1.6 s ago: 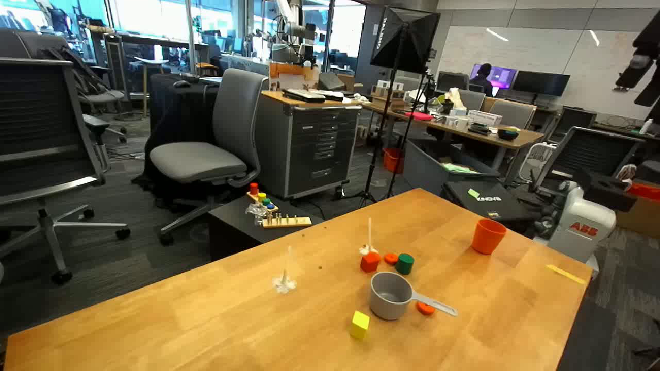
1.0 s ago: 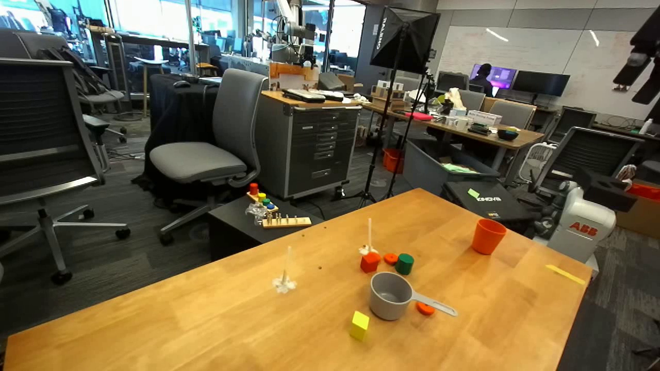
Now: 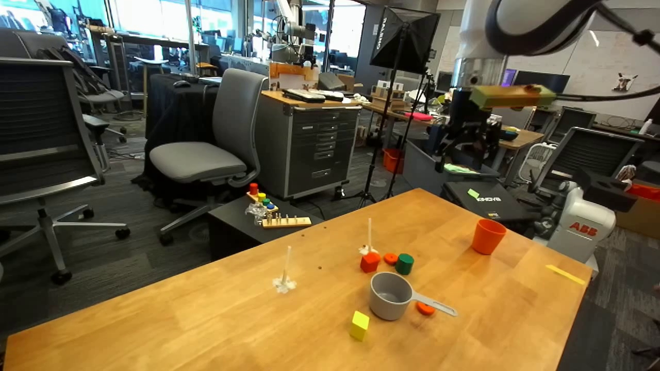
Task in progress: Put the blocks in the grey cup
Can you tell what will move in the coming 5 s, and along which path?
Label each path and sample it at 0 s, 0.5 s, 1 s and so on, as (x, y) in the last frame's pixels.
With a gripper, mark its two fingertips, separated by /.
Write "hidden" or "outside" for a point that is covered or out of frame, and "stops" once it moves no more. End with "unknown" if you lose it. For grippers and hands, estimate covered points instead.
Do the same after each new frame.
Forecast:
red block: (370, 262) (370, 262) (370, 262) (370, 262) (370, 262) (370, 262) (371, 260) (368, 247) (366, 239) (371, 253) (383, 265)
gripper: (476, 168)/(441, 172) (459, 181)/(426, 186) (430, 219)/(398, 228) (408, 249)/(377, 262) (398, 248)/(369, 262) (388, 260)/(365, 272) (380, 264)/(369, 270) (376, 247)/(365, 252) (374, 242)/(361, 247) (378, 254)/(364, 260) (393, 269)/(378, 275)

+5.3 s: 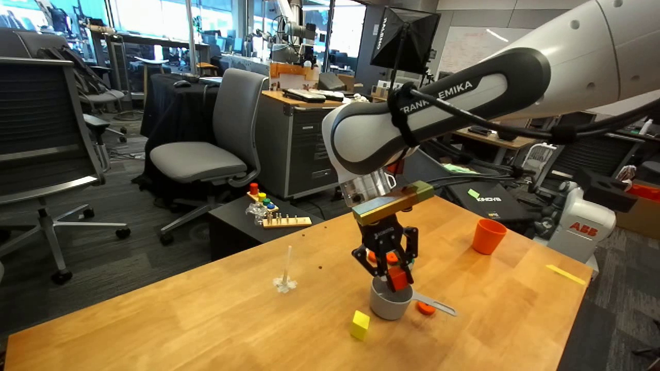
red block: (398, 277) (386, 294) (386, 295) (386, 295) (386, 295) (386, 295) (386, 294) (388, 293) stops
yellow block: (360, 325) (360, 325) (360, 325) (360, 325) (358, 323) (358, 323) (358, 323) (358, 323) (358, 318) (362, 280) (365, 243)
gripper: (410, 282)/(395, 289) (426, 268)/(394, 285) (415, 266)/(381, 289) (400, 283)/(370, 313) (383, 285)/(357, 316) (376, 277)/(350, 310) (375, 283)/(350, 317) (372, 298)/(349, 335) (369, 310)/(353, 340) (367, 313)/(360, 326) (372, 253)/(364, 262)

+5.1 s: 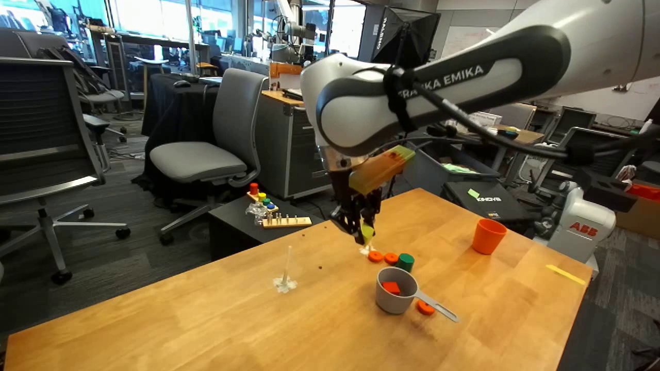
yellow block: (366, 233) (373, 222) (397, 259) (405, 285) stops
gripper: (371, 234)/(362, 241) (377, 222)/(366, 229) (408, 258)/(397, 265) (426, 260)/(402, 276) (421, 219)/(394, 241) (419, 208)/(392, 225) (420, 230)/(392, 243) (416, 243)/(389, 256) (417, 250)/(390, 264) (412, 261)/(397, 267) (408, 251)/(395, 255)

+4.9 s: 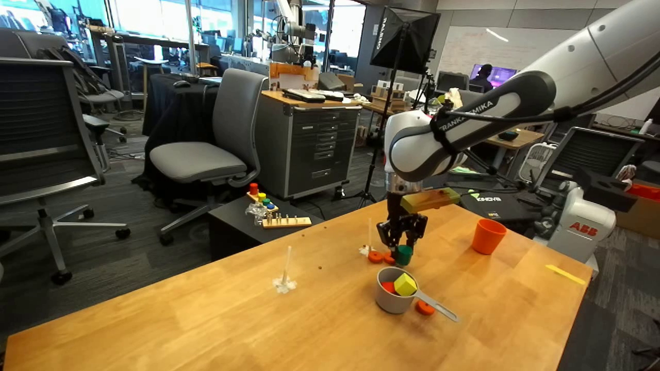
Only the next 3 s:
green cylinder block: (403, 255) (385, 238) (375, 244) (374, 258) (383, 271) (391, 279) (390, 279)
gripper: (410, 255)/(397, 259) (390, 235)/(377, 238) (380, 243)/(366, 246) (381, 257)/(366, 261) (388, 271)/(374, 276) (402, 269)/(381, 277) (413, 258)/(386, 270)

